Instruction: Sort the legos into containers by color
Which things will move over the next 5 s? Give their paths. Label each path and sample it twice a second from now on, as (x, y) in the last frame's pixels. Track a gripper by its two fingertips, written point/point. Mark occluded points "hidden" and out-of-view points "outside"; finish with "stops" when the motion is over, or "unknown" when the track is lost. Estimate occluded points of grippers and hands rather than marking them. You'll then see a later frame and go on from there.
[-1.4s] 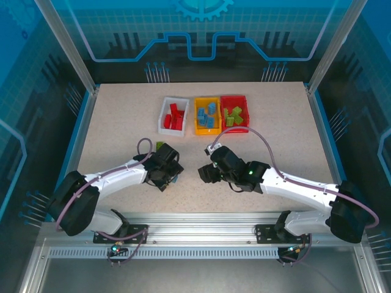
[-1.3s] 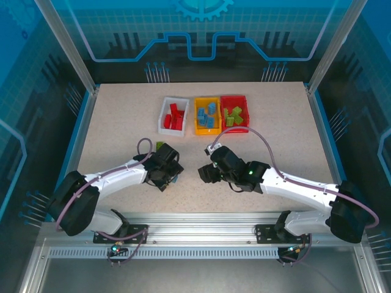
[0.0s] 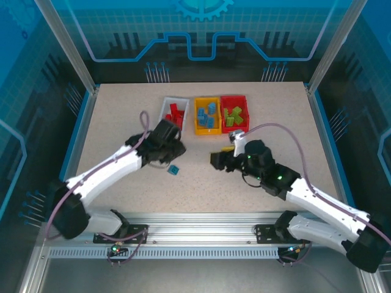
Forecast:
robot's left gripper: (175, 154)/(181, 150) (212, 116)/(218, 114) (205, 117)/(216, 114) (176, 115)/(189, 110) (132, 155)/(148, 148) (120, 175)/(135, 166) (121, 176)/(136, 168) (169, 145)/(184, 140) (206, 130)/(222, 127) (211, 130)/(226, 127) (184, 140)/(201, 135)
robot's right gripper: (210, 154)/(221, 150) (221, 122)/(232, 122) (218, 123)/(230, 124) (190, 137)/(203, 135) (153, 147)/(170, 143) (154, 153)/(165, 150) (160, 151)/(166, 150) (207, 115)/(213, 115) (231, 110)/(236, 111) (227, 109)/(236, 110) (224, 110)/(236, 110)

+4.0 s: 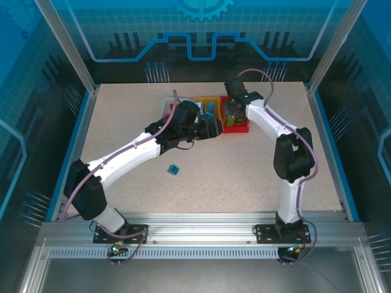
square blue lego brick: (173, 170) (173, 170) (173, 170) (173, 170) (174, 170) (177, 164) (184, 148) hidden (210, 123) stops
robot's left gripper: (205, 131)/(220, 128) (211, 130)/(226, 127) (190, 136)/(206, 132) (159, 177)/(174, 167) (166, 178)/(177, 165) (172, 173)/(177, 166) (185, 142)/(190, 138) (205, 116)/(211, 114) (202, 121)/(212, 119) (198, 119)/(210, 116) (129, 143)/(149, 132)
robot's right gripper: (230, 112)/(236, 112) (228, 110)/(236, 110) (228, 107)/(238, 108) (202, 179)/(214, 169) (198, 184)/(210, 174) (197, 183)/(209, 174) (225, 148)/(238, 146) (225, 132)/(237, 134) (223, 133)/(236, 134) (224, 134)/(240, 135) (258, 132)/(281, 138)

